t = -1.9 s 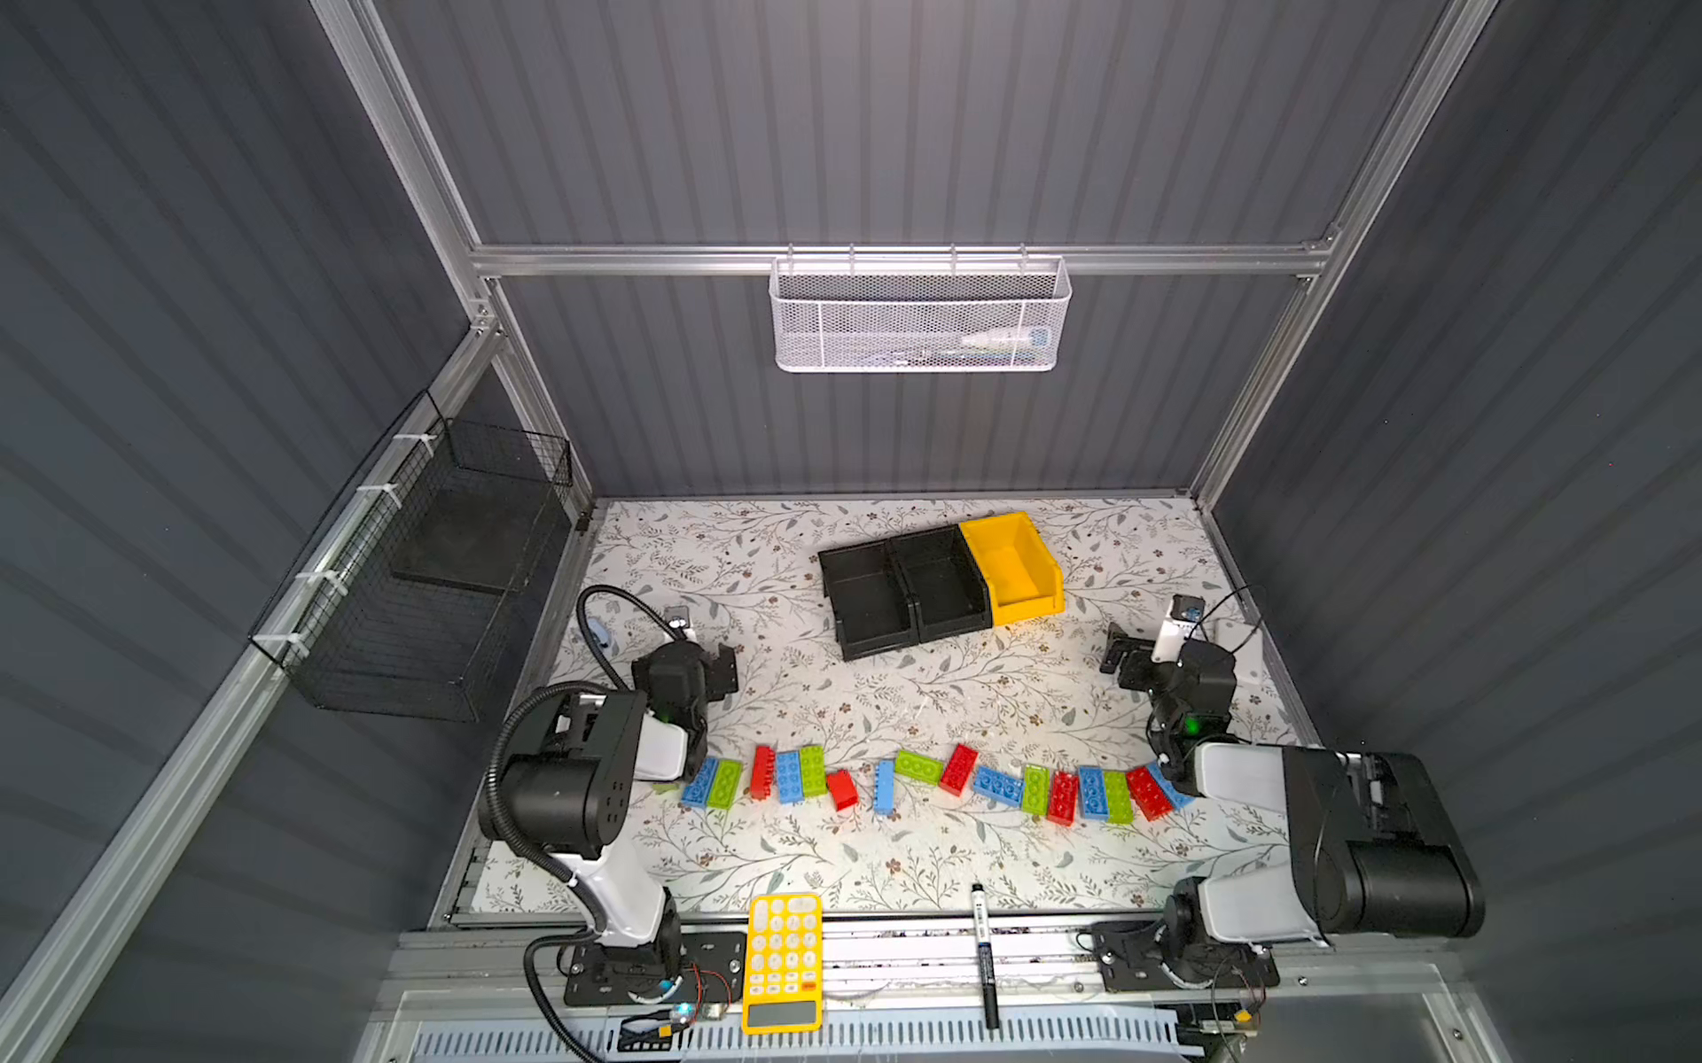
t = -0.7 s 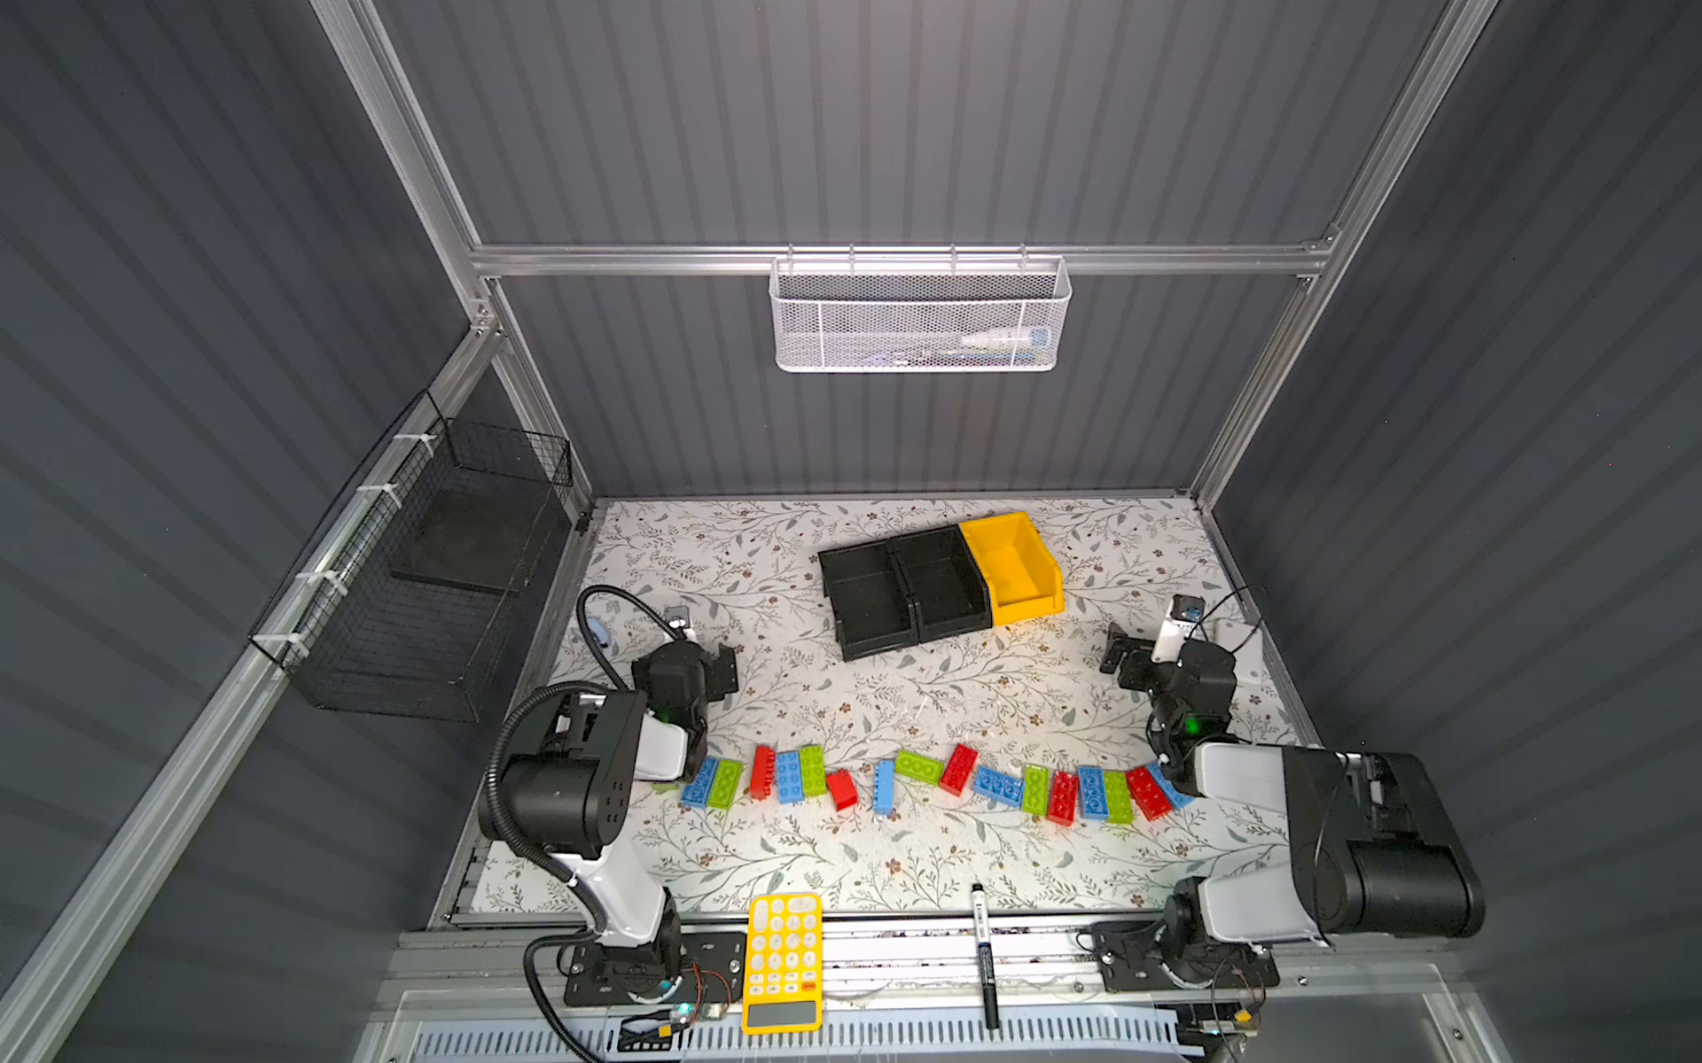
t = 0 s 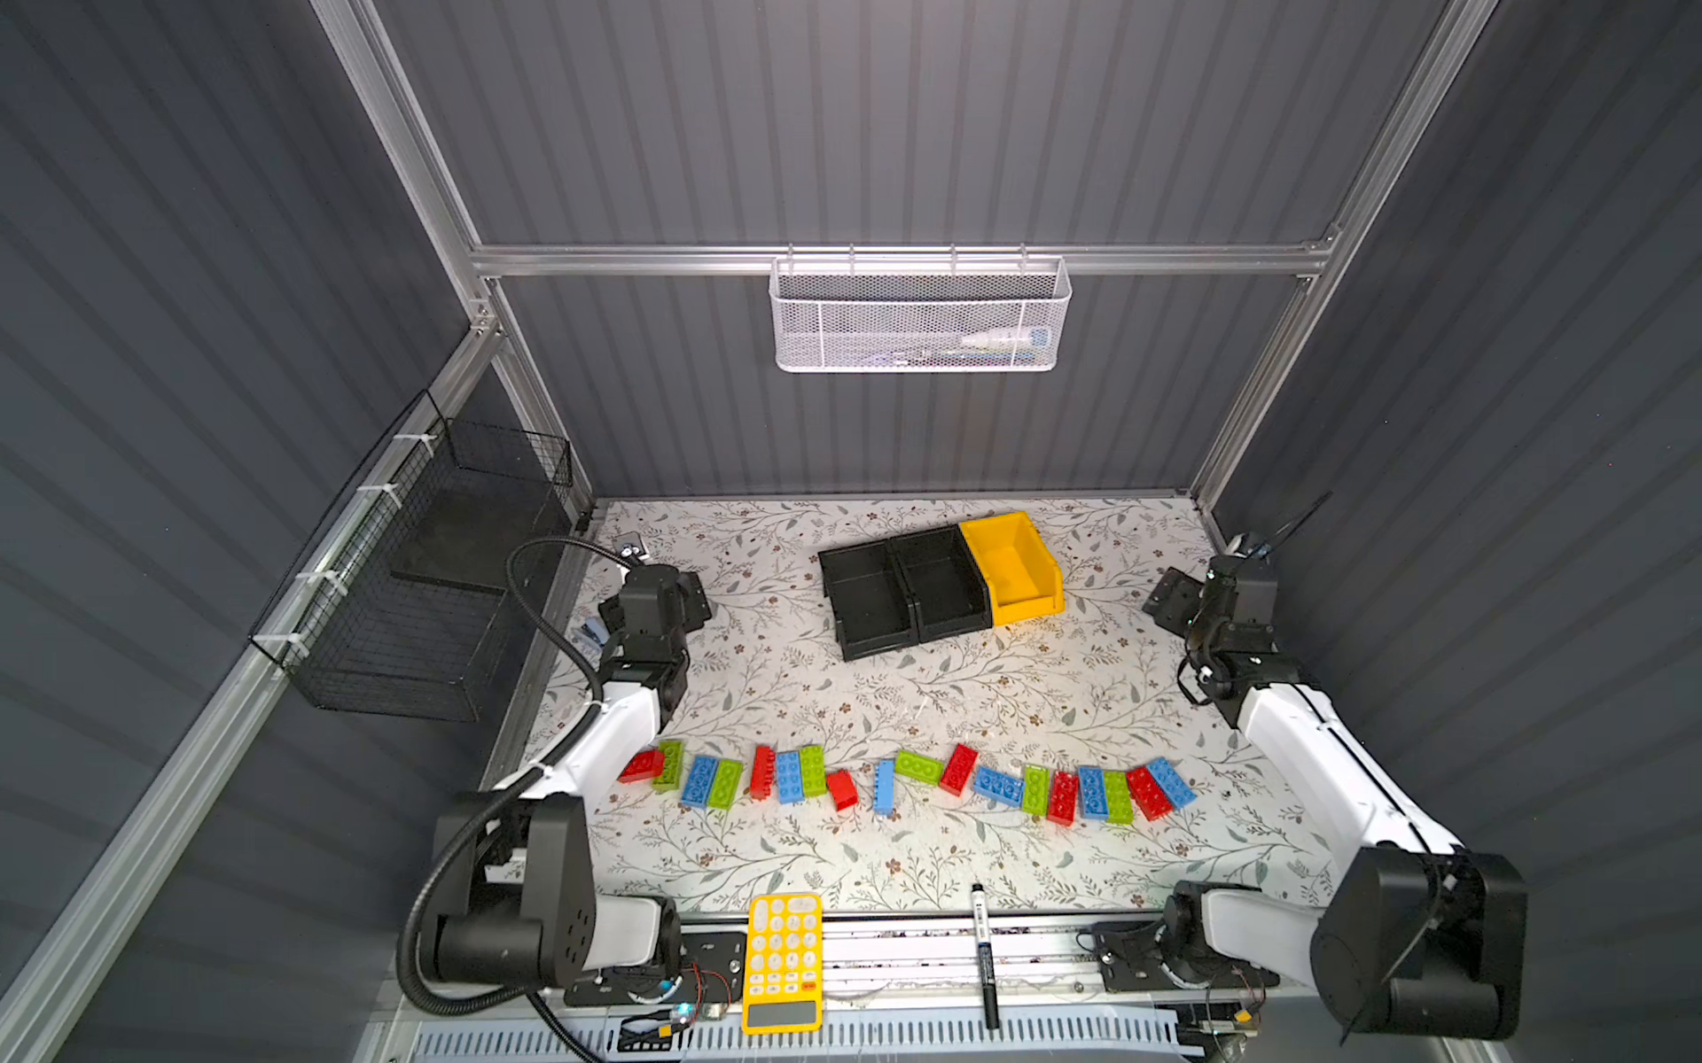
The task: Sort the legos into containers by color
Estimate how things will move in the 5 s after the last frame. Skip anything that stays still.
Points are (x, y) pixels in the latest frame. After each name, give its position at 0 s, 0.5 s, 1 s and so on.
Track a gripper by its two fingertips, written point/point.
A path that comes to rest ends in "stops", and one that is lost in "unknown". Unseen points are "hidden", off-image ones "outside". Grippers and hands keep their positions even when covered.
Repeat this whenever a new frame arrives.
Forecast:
blue lego brick: (1170, 781) (1170, 781) (1170, 781) (1170, 781) (1167, 781) (1166, 731) (1134, 648) (1049, 575) (1010, 561) (997, 564) (995, 566)
left gripper: (609, 601)/(697, 582) (638, 606)/(710, 640) (648, 606)/(714, 640) (652, 604)/(715, 640) (650, 603)/(714, 639) (649, 603)/(713, 638) (648, 608)/(712, 643) (647, 623)/(711, 660) (646, 631)/(710, 669) (643, 639)/(704, 679) (632, 653)/(679, 698)
right gripper: (1154, 590)/(1186, 638) (1149, 702)/(1213, 787) (1143, 722)/(1203, 802) (1139, 732)/(1196, 805) (1135, 738)/(1190, 801) (1137, 702)/(1191, 757) (1110, 630)/(1165, 681) (1034, 558)/(1077, 605) (996, 541)/(1031, 586) (982, 539)/(1018, 588) (989, 521)/(1030, 581)

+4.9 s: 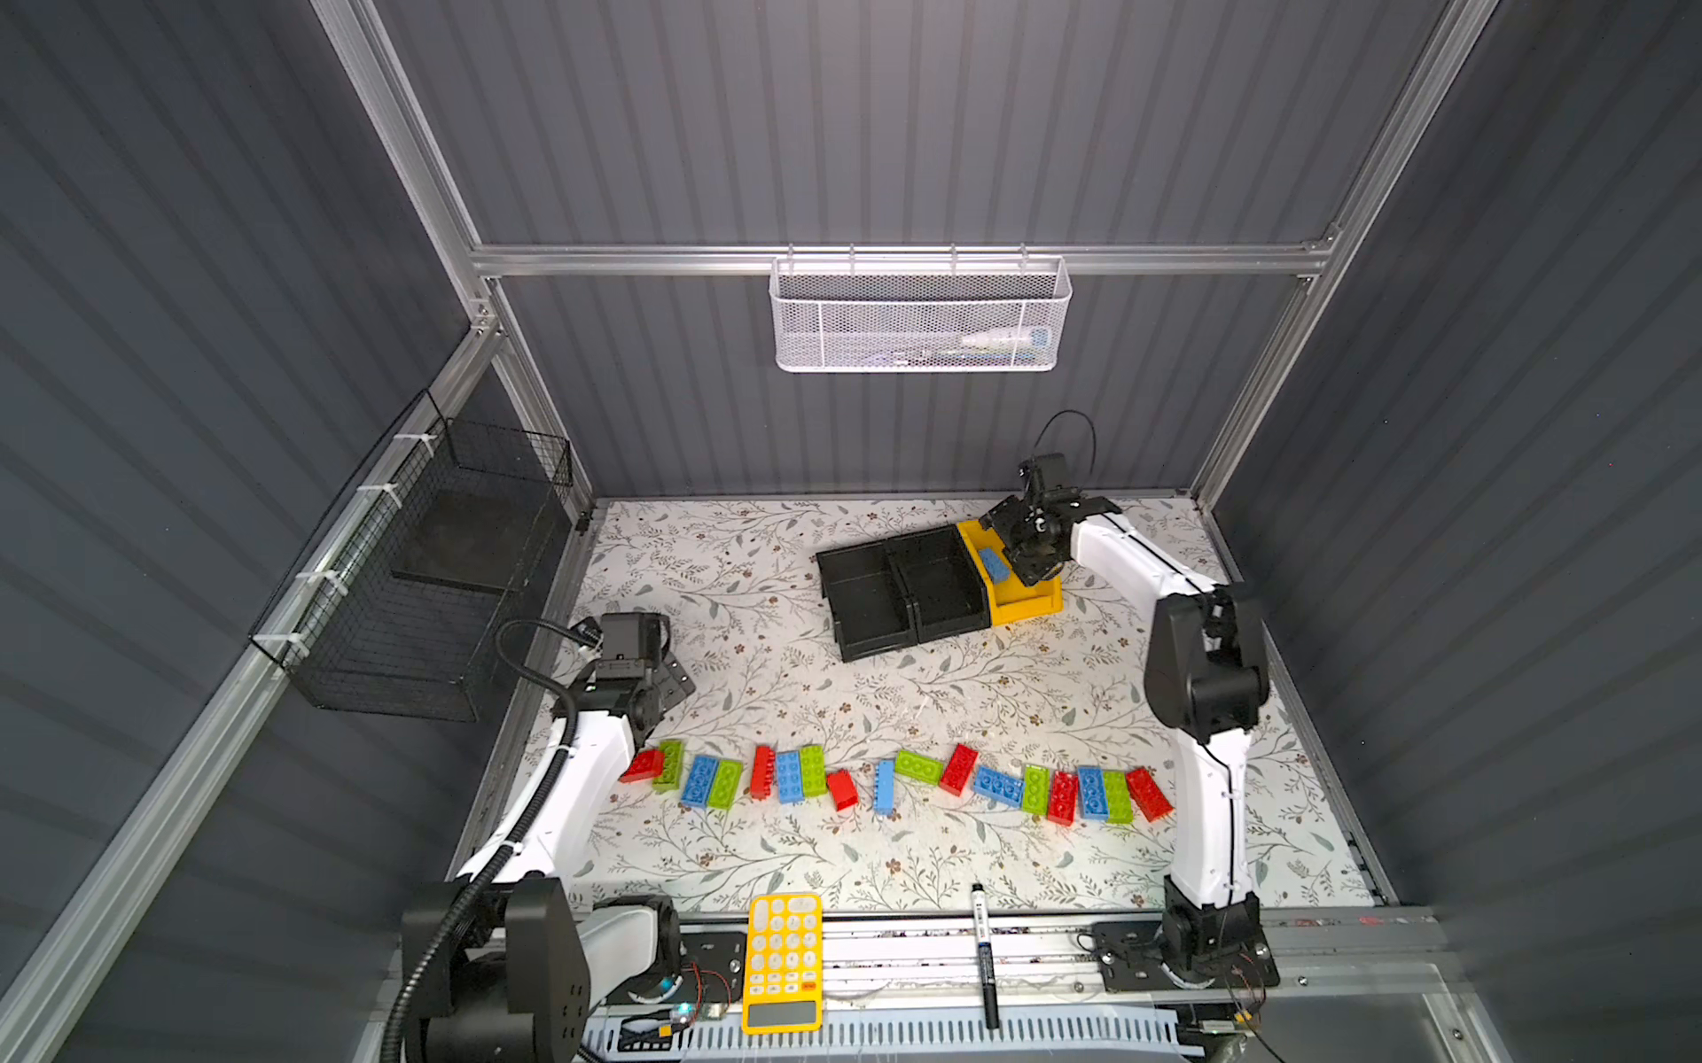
red lego brick: (638, 765) (638, 765) (638, 765) (639, 765) (641, 762) (644, 760) (652, 744) (652, 744) (652, 744) (654, 738) (695, 658)
left gripper: (630, 646)/(689, 686) (639, 683)/(640, 746) (647, 713)/(604, 796) (651, 718)/(615, 801) (647, 723)/(619, 795) (644, 728)/(622, 789) (652, 723)/(622, 787) (672, 710)/(633, 782) (671, 707)/(638, 771) (668, 705)/(636, 762) (712, 630)/(676, 675)
right gripper: (984, 518)/(1026, 579) (1008, 534)/(1044, 587) (1026, 548)/(1058, 593) (1026, 551)/(1059, 596) (1025, 556)/(1060, 601) (1024, 561)/(1061, 606) (1029, 566)/(1066, 611) (1031, 568)/(1069, 613) (1032, 569)/(1069, 614) (1032, 571)/(1069, 616) (1064, 580)/(1105, 627)

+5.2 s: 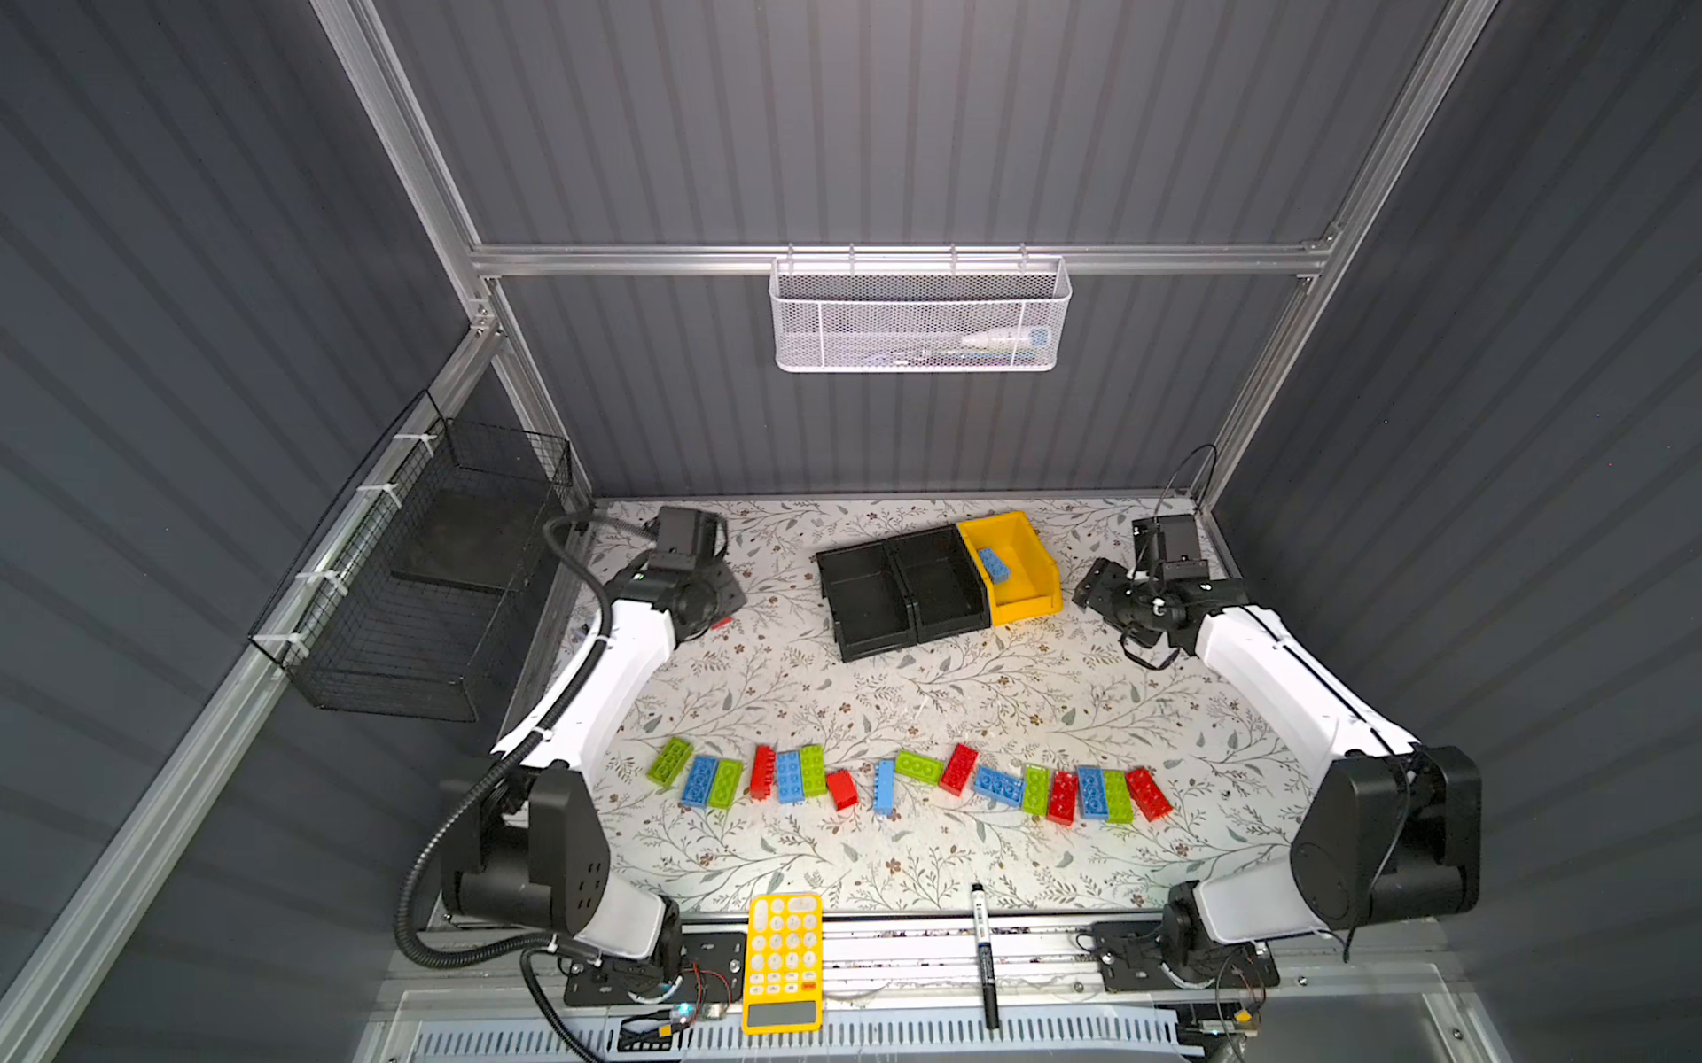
red lego brick: (715, 619) (851, 569) (864, 582) (873, 593) stops
red lego brick: (1149, 792) (1149, 792) (1149, 792) (1149, 792) (1149, 792) (1149, 792) (1148, 792) (1146, 792) (1126, 731) (1061, 609) (907, 570)
left gripper: (734, 593)/(697, 632) (867, 558)/(835, 574) (883, 574)/(848, 585) (892, 585)/(857, 591) (897, 575)/(856, 581) (872, 538)/(822, 554) (805, 553)/(768, 590) (803, 553)/(766, 590) (779, 575)/(736, 617) (739, 628)/(688, 676) (706, 691)/(650, 740)
right gripper: (1080, 585)/(1122, 632) (1088, 627)/(1133, 672) (1088, 635)/(1136, 680) (1094, 657)/(1149, 705) (1113, 695)/(1180, 755) (1127, 735)/(1204, 813) (1122, 749)/(1186, 832) (1122, 749)/(1175, 819) (1108, 699)/(1155, 757) (1045, 588)/(1089, 636) (894, 551)/(934, 588)

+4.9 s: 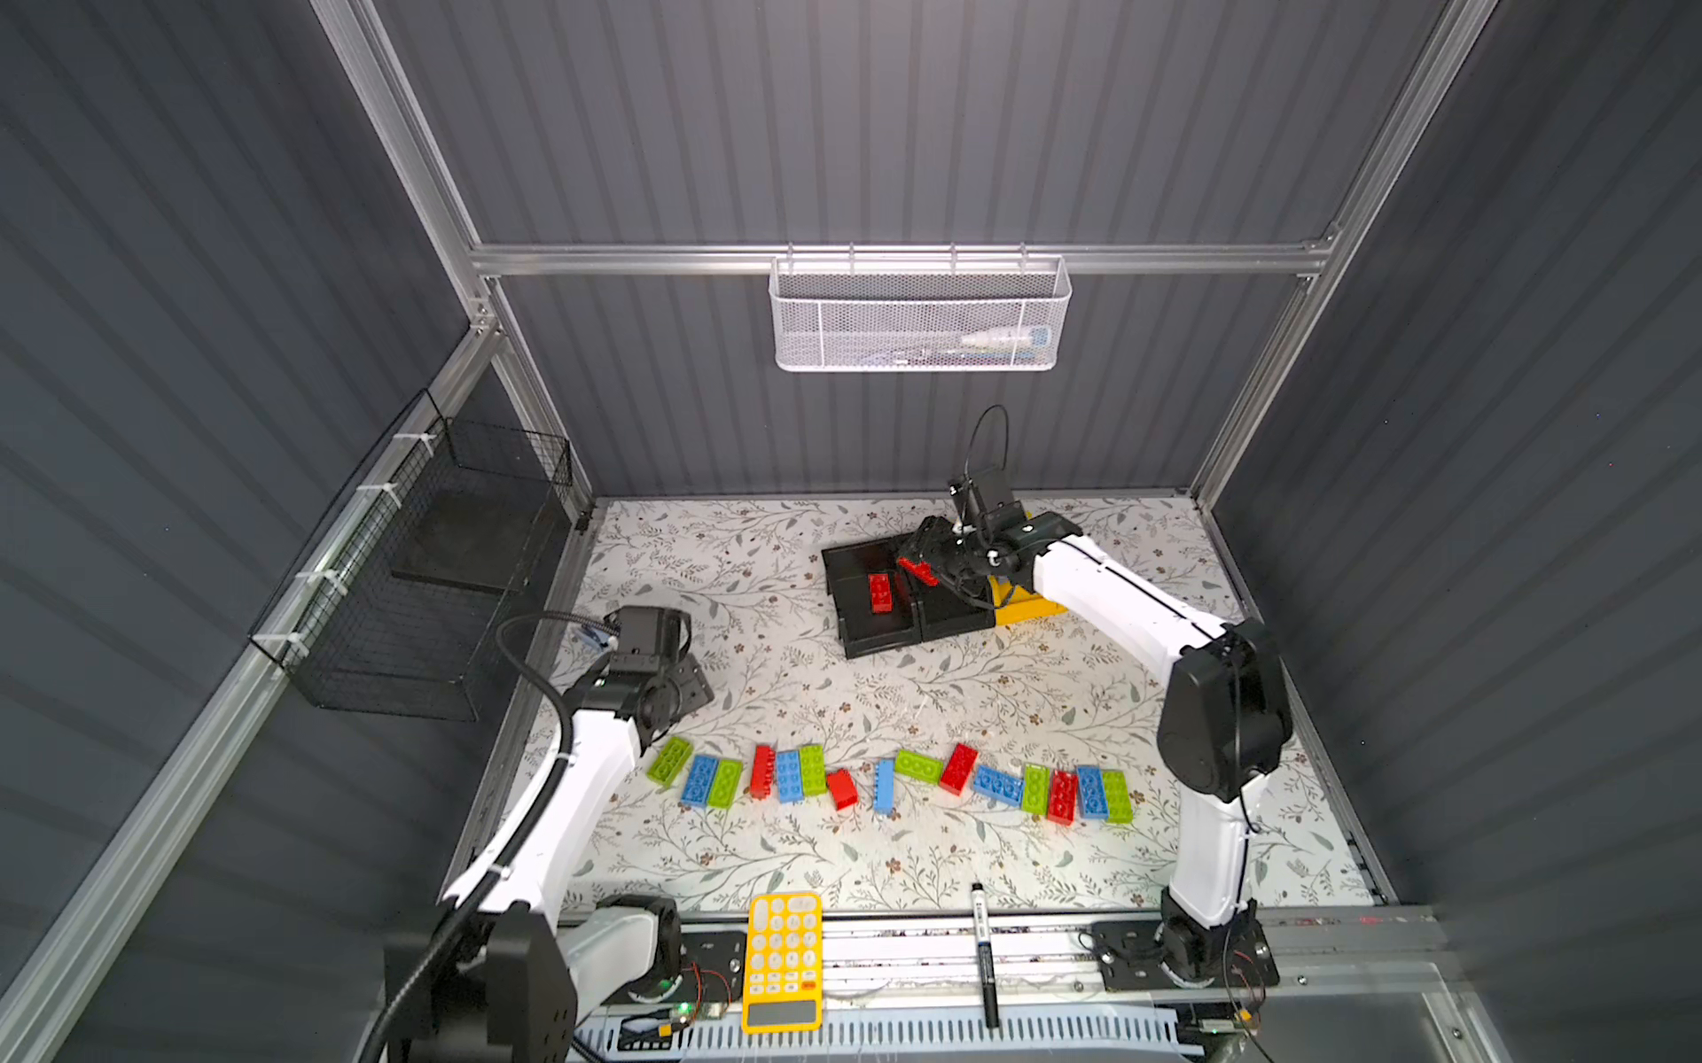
red lego brick: (920, 569) (854, 577) (850, 585) (848, 590) (848, 590) (848, 590) (848, 590) (848, 590) (848, 590) (848, 590) hidden
green lego brick: (670, 763) (670, 763) (670, 763) (670, 763) (670, 763) (670, 763) (678, 755) (696, 670) hidden hidden hidden
left gripper: (707, 683)/(652, 731) (702, 723)/(644, 779) (705, 729)/(639, 790) (707, 733)/(632, 800) (708, 733)/(635, 800) (710, 728)/(646, 790) (705, 723)/(651, 777) (732, 648)/(679, 697) (861, 577)/(819, 610) (955, 542)/(915, 561) (957, 563)/(918, 579)
right gripper: (907, 550)/(947, 587) (843, 555)/(883, 590) (848, 545)/(895, 590) (878, 517)/(930, 571) (921, 522)/(975, 575) (928, 538)/(983, 592) (948, 552)/(1004, 608) (1016, 585)/(1072, 643) (1075, 617)/(1134, 681) (1101, 680)/(1165, 747) (1109, 723)/(1175, 800)

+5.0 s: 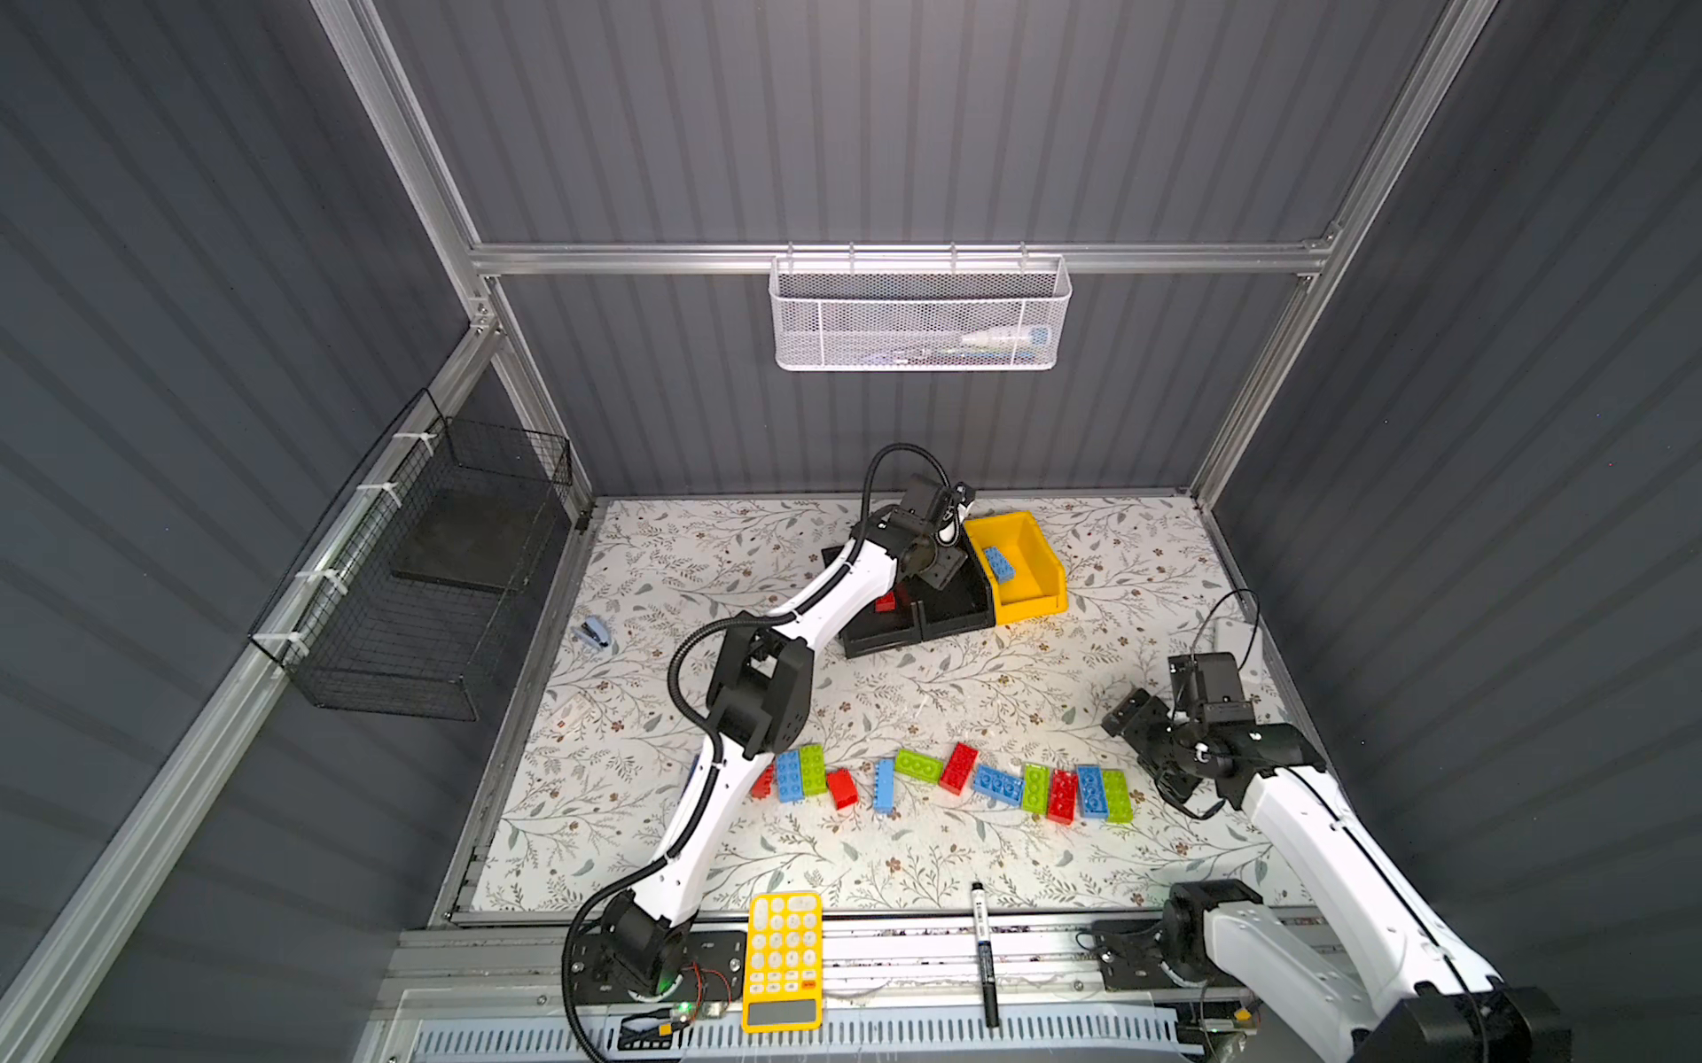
green lego brick: (1117, 797) (1117, 797) (1117, 797) (1117, 797) (1117, 797) (1115, 795) (1119, 765) (1107, 718) (1090, 670) stops
left gripper: (957, 563)/(918, 579) (968, 563)/(912, 582) (937, 556)/(883, 576) (907, 549)/(855, 570) (885, 545)/(834, 566) (870, 545)/(820, 572) (863, 549)/(812, 578) (815, 575)/(787, 611) (758, 606)/(758, 651) (745, 616)/(748, 661) (745, 622)/(747, 667)
right gripper: (1109, 723)/(1175, 800) (1104, 736)/(1175, 811) (1109, 739)/(1160, 823) (1114, 742)/(1145, 835) (1112, 741)/(1130, 837) (1107, 745)/(1121, 826) (1113, 721)/(1134, 800) (1089, 670)/(1132, 736) (1058, 614)/(1125, 662) (1056, 639)/(1135, 682) (1061, 648)/(1123, 690)

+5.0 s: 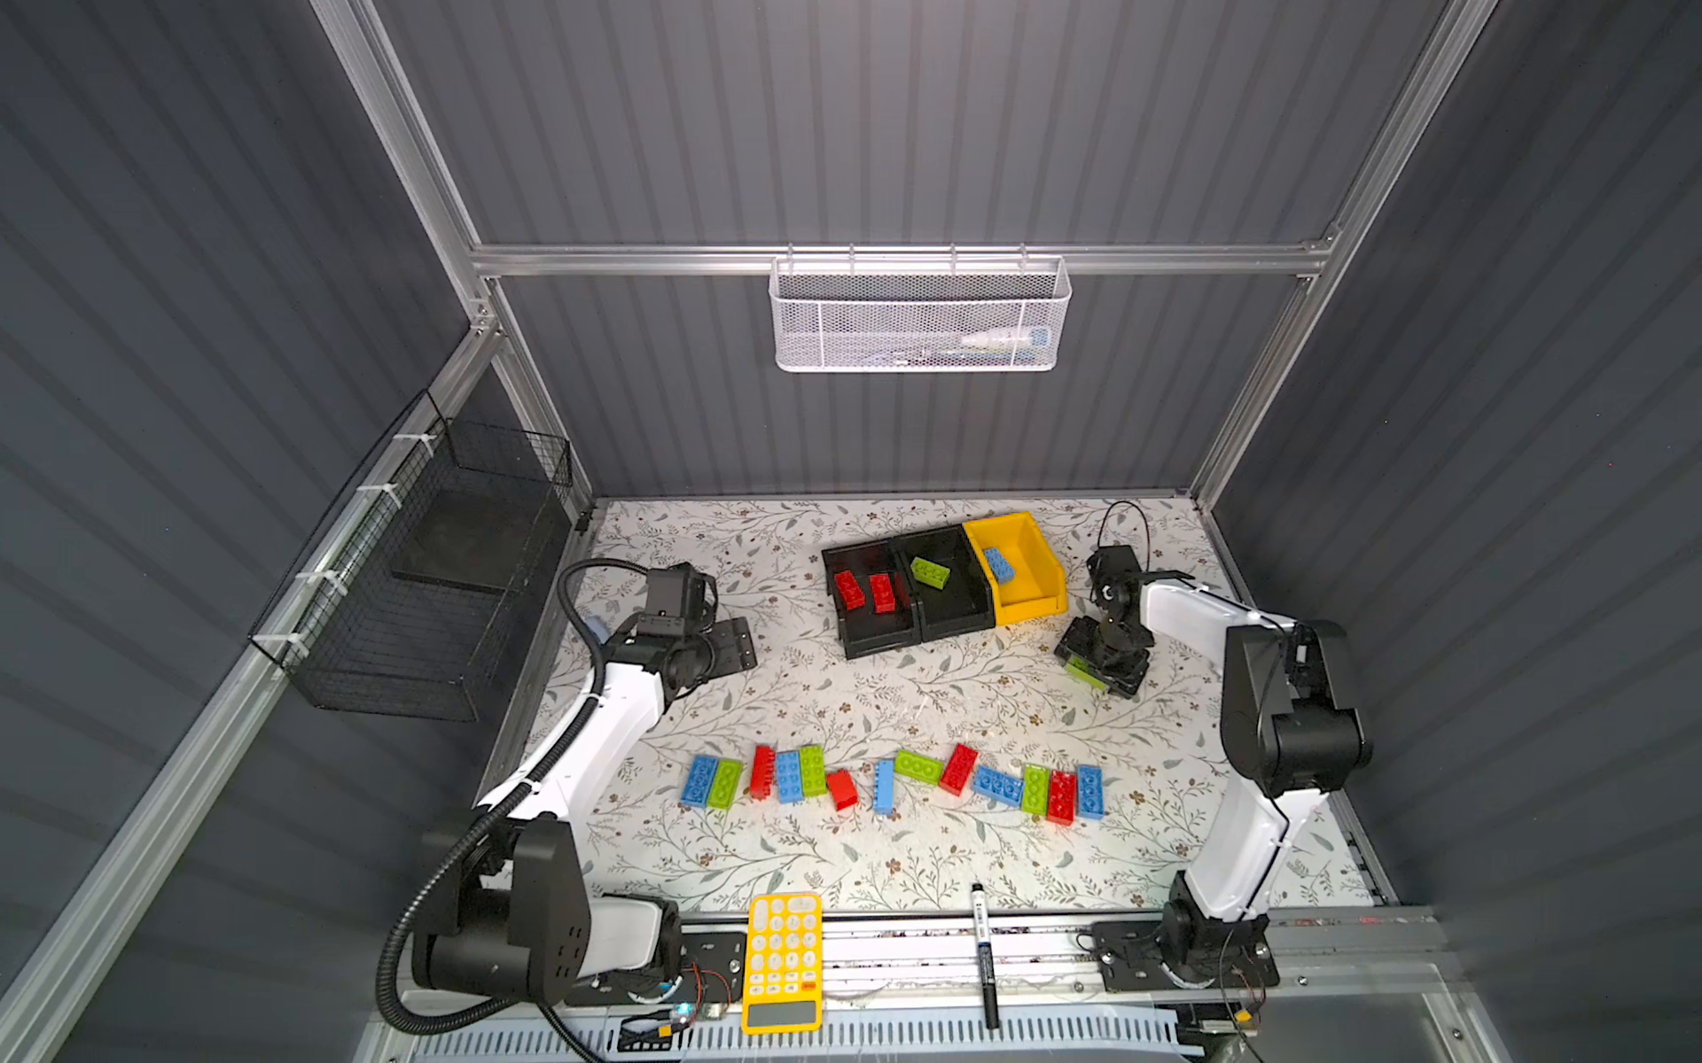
green lego brick: (1088, 670) (1085, 663) (1016, 622) (936, 577) (939, 593) stops
left gripper: (745, 622)/(747, 667) (733, 641)/(740, 683) (726, 679)/(706, 729) (721, 720)/(668, 779) (726, 733)/(654, 811) (728, 743)/(654, 827) (724, 744)/(668, 843) (719, 730)/(679, 831) (716, 721)/(681, 815) (720, 729)/(678, 804) (718, 712)/(671, 775)
right gripper: (1061, 648)/(1122, 691) (1061, 641)/(1120, 682) (998, 600)/(1050, 638) (925, 553)/(971, 590) (920, 547)/(979, 593) (969, 526)/(1028, 581) (981, 544)/(1034, 600) (988, 554)/(1037, 612) (999, 562)/(1044, 621) (1007, 573)/(1050, 633) (1017, 579)/(1064, 637)

